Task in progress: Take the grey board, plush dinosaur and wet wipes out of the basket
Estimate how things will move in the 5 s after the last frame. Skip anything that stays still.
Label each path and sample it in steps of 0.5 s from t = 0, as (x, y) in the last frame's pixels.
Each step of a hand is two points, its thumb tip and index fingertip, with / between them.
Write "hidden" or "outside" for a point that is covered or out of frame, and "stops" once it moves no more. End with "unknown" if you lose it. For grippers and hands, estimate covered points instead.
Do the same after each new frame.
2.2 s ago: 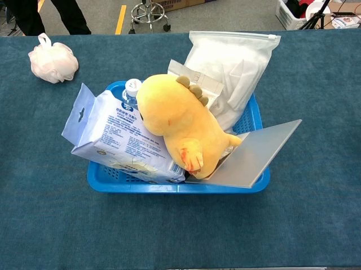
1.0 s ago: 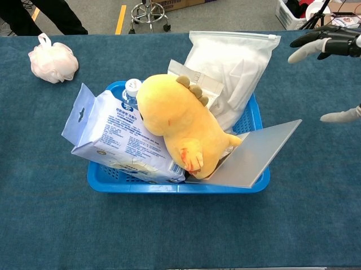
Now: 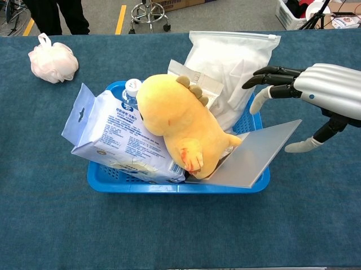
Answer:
grey board: (247, 157) (245, 156) (244, 151) (245, 144) (245, 128) (255, 105) (276, 82) (303, 71) (332, 103) (336, 127) (327, 127)
yellow plush dinosaur: (184, 124) (184, 124) (183, 123) (180, 119) (176, 114) (178, 106) (190, 122) (204, 151) stops
white zip bag: (227, 76) (227, 76) (227, 75) (225, 74) (220, 71) (218, 70) (217, 72) (217, 73) stops
right robot hand: (285, 150)/(252, 113) (280, 136)/(261, 119) (276, 129)/(273, 124) (276, 116)/(274, 112) (280, 86)/(280, 83) (297, 51)/(296, 47) outside outside outside outside outside

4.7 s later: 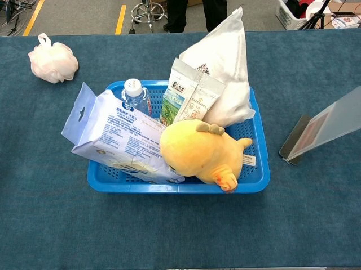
yellow plush dinosaur: (203, 153) (203, 153) (203, 153) (203, 153) (203, 153) (203, 153) (206, 153) (207, 145) (213, 106) (253, 54) (312, 21)
right robot hand: outside outside (289, 123)/(242, 35) (265, 139)/(213, 70) (243, 152)/(190, 96) (227, 160)/(175, 112) (216, 161)/(173, 124) (211, 146)/(182, 114) (219, 106)/(198, 60) (264, 50)/(248, 11) outside

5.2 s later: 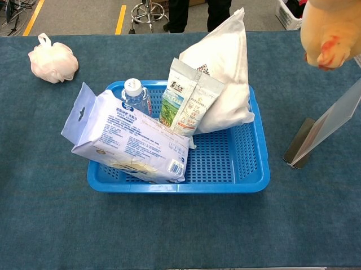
yellow plush dinosaur: (336, 11) (324, 47) (280, 77) (263, 81) stops
right robot hand: outside outside (360, 110)/(353, 47) (360, 117)/(345, 51) (360, 120)/(337, 52) (360, 114)/(336, 42) (360, 111)/(333, 39) outside outside outside outside
left robot hand: outside outside outside outside (29, 112)/(33, 48) (45, 120)/(55, 48) (57, 127)/(69, 57) (62, 133)/(75, 66) (66, 139)/(84, 70) (75, 147)/(99, 74) (88, 153)/(117, 83)

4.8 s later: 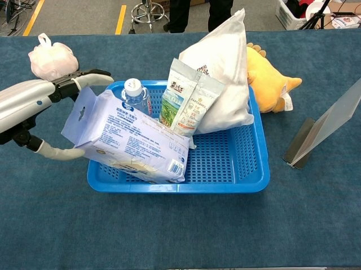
lavender wet wipes pack: (127, 138) (127, 138) (132, 139) (134, 144) (134, 143) (122, 129) (100, 109) (74, 100) (63, 119) (44, 156) (46, 163)
green and white snack pouch: (188, 100) (188, 100) (188, 101) (188, 100) (187, 99) (183, 97) (181, 97) (186, 106) stops
clear water bottle: (138, 108) (138, 108) (138, 108) (138, 108) (138, 108) (137, 107) (138, 102) (137, 100) (135, 110) stops
left robot hand: (84, 152)/(113, 81) (93, 154)/(124, 86) (103, 150)/(130, 99) (108, 154)/(126, 117) (108, 147)/(121, 115) (94, 127)/(99, 97) (65, 101)/(64, 68) (17, 86)/(11, 40) outside outside outside

